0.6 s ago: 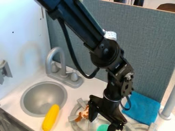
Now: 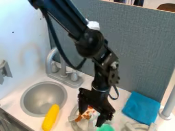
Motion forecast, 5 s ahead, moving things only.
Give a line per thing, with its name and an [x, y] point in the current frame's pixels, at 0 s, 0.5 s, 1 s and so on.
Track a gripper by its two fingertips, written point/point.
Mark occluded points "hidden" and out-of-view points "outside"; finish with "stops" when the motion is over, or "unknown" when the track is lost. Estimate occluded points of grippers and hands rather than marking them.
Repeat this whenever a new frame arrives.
brown and white plush toy: [86, 113] [87, 113] [87, 113] [87, 113] [87, 113] [106, 120] [139, 125] hidden hidden hidden hidden
black robot gripper: [81, 114]/[98, 126] [81, 113]/[97, 123] [81, 111]/[97, 119] [81, 110]/[96, 116] [82, 107]/[95, 112] [102, 114]/[114, 122] [135, 119]/[147, 130] outside outside [134, 130]/[149, 130] outside

